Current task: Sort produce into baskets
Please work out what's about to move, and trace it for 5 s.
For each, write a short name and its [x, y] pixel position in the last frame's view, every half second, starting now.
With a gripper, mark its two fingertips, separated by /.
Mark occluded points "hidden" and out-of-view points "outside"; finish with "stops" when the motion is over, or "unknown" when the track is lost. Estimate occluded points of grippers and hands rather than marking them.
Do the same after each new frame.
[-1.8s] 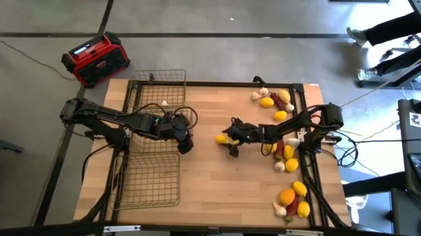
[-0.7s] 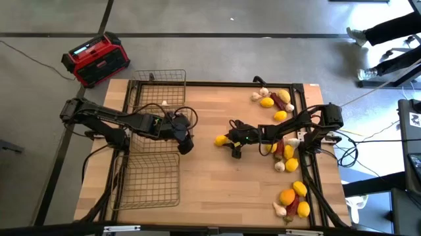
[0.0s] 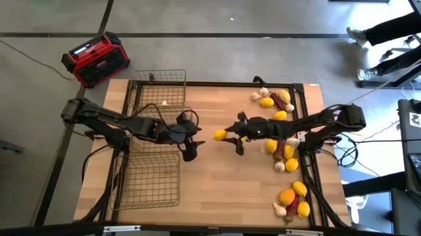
yellow lemon: [220, 135] [218, 136] [218, 138] [218, 138] [218, 138] [216, 137] [205, 131] [187, 122] [173, 117] [165, 119] [161, 122]
robot's left gripper: [202, 131]/[205, 143] [212, 135]/[214, 147] [215, 133]/[217, 144] [217, 134]/[219, 145] [217, 135]/[219, 144] [216, 135]/[218, 144] [204, 126]/[206, 135] [183, 119]/[188, 126] [169, 115]/[176, 121] [161, 116]/[168, 121] [158, 125]/[165, 129]

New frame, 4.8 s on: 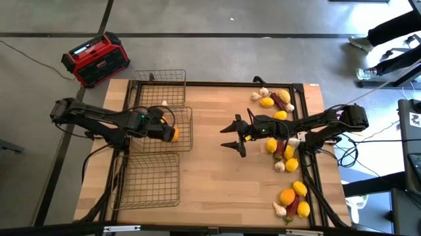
robot's left gripper: [158, 122]/[166, 126] [159, 128]/[166, 132] [161, 129]/[168, 132] [161, 128]/[168, 132] [162, 128]/[169, 132] [160, 128]/[170, 133] [162, 130]/[172, 136] [165, 127]/[174, 135] [171, 128]/[180, 136] stops
robot's right gripper: [221, 144]/[220, 132] [221, 144]/[220, 132] [221, 144]/[220, 132] [221, 144]/[220, 132] [221, 144]/[220, 132] [221, 144]/[220, 132] [220, 142]/[221, 130] [230, 134]/[233, 123] [253, 134]/[258, 124] [268, 140]/[275, 132] [269, 147]/[277, 140]

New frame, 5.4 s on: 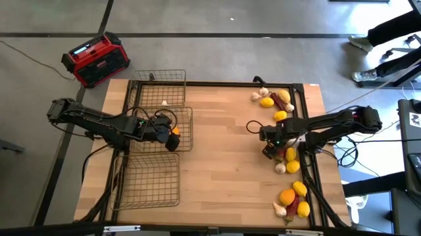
yellow lemon: hidden hidden [254, 140] [242, 144] [233, 146] [231, 147] [231, 147] [231, 147] [231, 148] [225, 150] [207, 139]
robot's left gripper: [172, 128]/[180, 136] [172, 128]/[180, 136] [174, 127]/[182, 136] [185, 128]/[190, 139] [197, 132]/[202, 143] [211, 135]/[215, 147] [224, 138]/[226, 151] [230, 141]/[232, 154] [231, 146]/[232, 153] [228, 148]/[229, 155] [207, 138]/[209, 146]
robot's right gripper: [270, 152]/[277, 144] [266, 147]/[269, 142] [254, 146]/[256, 141] [241, 150]/[242, 144] [233, 152]/[233, 145] [231, 153]/[231, 147] [231, 154]/[231, 147] [231, 154]/[231, 147] [231, 154]/[230, 147] stops

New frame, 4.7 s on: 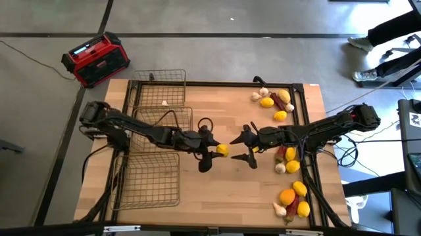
yellow lemon: [222, 150] [197, 132] [180, 121] [178, 121] [176, 122] [173, 124] stops
robot's left gripper: [222, 146]/[222, 154] [195, 130]/[198, 138] [178, 118]/[184, 124] [178, 121]/[183, 125] [175, 121]/[180, 125] [170, 122]/[176, 126] [170, 123]/[178, 129] [176, 118]/[184, 126] [183, 116]/[189, 127] stops
robot's right gripper: [231, 157]/[230, 144] [232, 157]/[231, 144] [232, 157]/[231, 144] [232, 157]/[230, 144] [231, 157]/[230, 144] [231, 155]/[230, 142] [230, 156]/[230, 143] [232, 147]/[234, 134] [243, 106]/[250, 94] [254, 95]/[262, 85] [256, 99]/[262, 89]

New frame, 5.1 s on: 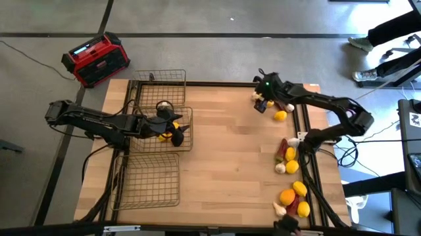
white garlic bulb: [256, 96] [256, 96] [250, 101] [244, 105] [239, 109] [223, 121] [213, 124] [209, 123] [206, 125] stops
robot's left gripper: [183, 117]/[190, 126] [183, 115]/[190, 125] [183, 115]/[189, 125] [183, 115]/[190, 124] [188, 115]/[194, 125] [196, 119]/[201, 128] [200, 121]/[206, 129] [201, 120]/[206, 129] [201, 119]/[206, 128] [203, 120]/[208, 129] [204, 123]/[207, 129]
robot's right gripper: [256, 100]/[262, 91] [252, 101]/[258, 92] [253, 101]/[257, 96] [248, 104]/[250, 100] [236, 114]/[237, 110] [220, 127]/[220, 122] [212, 128]/[212, 122] [207, 123]/[208, 117] [205, 128]/[206, 122] stops

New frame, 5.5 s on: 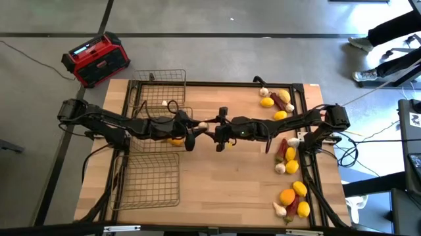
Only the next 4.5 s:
white garlic bulb: [203, 127] [203, 125] [199, 120] [194, 111] [182, 98] hidden hidden hidden hidden hidden
robot's left gripper: [204, 124]/[207, 129] [204, 123]/[206, 128] [201, 118]/[203, 123] [195, 110]/[198, 115] [181, 95]/[186, 100] [167, 87]/[172, 90] [159, 89]/[165, 91] [159, 96]/[164, 99] [159, 99]/[165, 102] [158, 98]/[167, 102]
robot's right gripper: [203, 132]/[203, 122] [213, 128]/[215, 116] [228, 132]/[229, 123] [237, 130]/[239, 122] stops

